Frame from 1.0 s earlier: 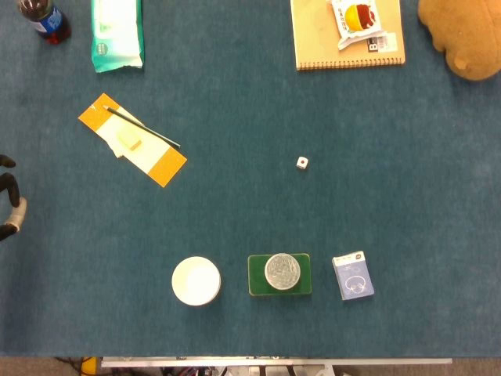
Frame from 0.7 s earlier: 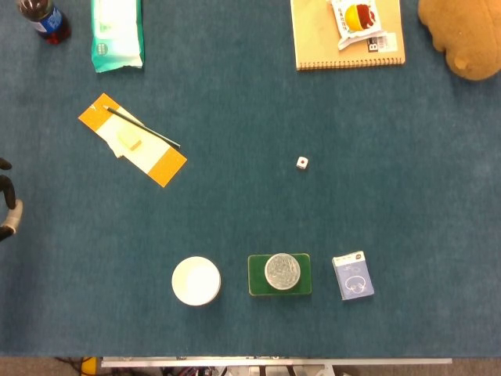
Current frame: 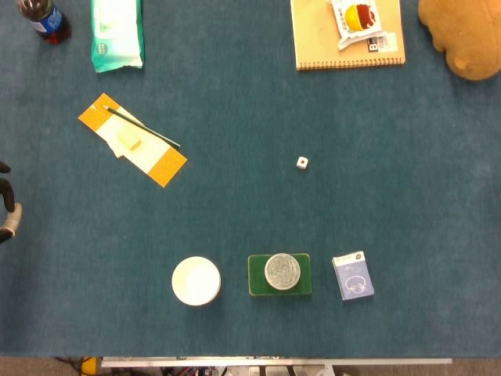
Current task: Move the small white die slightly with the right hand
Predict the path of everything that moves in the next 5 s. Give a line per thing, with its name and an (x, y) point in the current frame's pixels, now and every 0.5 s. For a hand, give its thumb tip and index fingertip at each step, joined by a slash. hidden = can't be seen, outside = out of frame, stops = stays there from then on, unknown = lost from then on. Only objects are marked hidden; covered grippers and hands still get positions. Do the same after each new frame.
left robot hand: (18, 204)/(11, 210) (19, 205)/(12, 210) (10, 210)/(3, 215) (8, 212)/(1, 218) (8, 213)/(1, 218) (8, 214)/(1, 220) (6, 217)/(0, 222) (5, 218)/(0, 223) stops
right robot hand: outside (461, 167)/(431, 134) (380, 168)/(351, 142) (364, 173)/(340, 152) (352, 183)/(330, 165) (346, 184)/(324, 168) (343, 182)/(322, 165) (335, 180)/(315, 162) (330, 178)/(310, 160) (323, 174)/(301, 157) (316, 176)/(292, 157)

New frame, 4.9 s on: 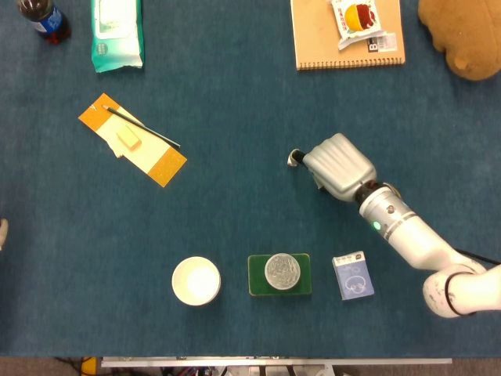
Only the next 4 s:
small white die: (293, 161) (293, 161) (293, 159) (292, 150) (292, 146) stops
left robot hand: (4, 220)/(0, 225) (5, 221)/(0, 226) (4, 222)/(0, 227) (4, 222)/(0, 227) (7, 221)/(1, 227) (14, 212)/(8, 218) (29, 194)/(22, 201) (49, 182)/(41, 189) (57, 184)/(50, 190)
right robot hand: (316, 175)/(293, 157) (315, 179)/(291, 161) (314, 176)/(292, 157) (316, 169)/(292, 145) (330, 158)/(301, 123) (392, 150)/(361, 99) (492, 178)/(487, 127) outside outside

